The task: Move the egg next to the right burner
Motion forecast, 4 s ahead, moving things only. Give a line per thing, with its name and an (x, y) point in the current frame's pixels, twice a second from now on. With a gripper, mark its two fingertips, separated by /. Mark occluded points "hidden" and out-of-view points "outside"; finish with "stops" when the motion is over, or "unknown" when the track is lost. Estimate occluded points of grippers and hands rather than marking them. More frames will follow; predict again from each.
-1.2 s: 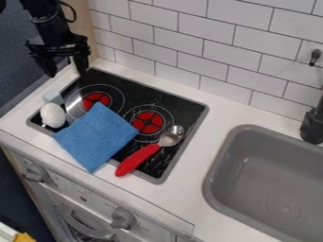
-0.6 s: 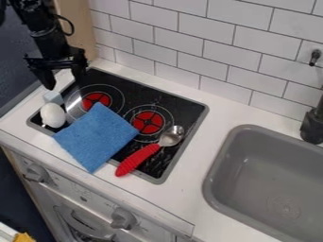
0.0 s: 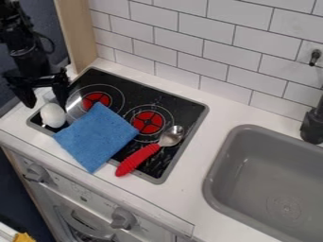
white egg: (53, 115) (53, 115) (54, 115) (60, 114) (93, 108) (125, 102) (157, 96) (171, 103) (179, 107)
black robot gripper: (31, 107)/(65, 106) (30, 112)/(62, 112) (37, 117)/(64, 116) (48, 119)/(72, 118) (81, 111)/(103, 111) (113, 103)/(133, 103) (145, 95)/(164, 96) (159, 102)/(179, 103) (167, 106)/(189, 107)

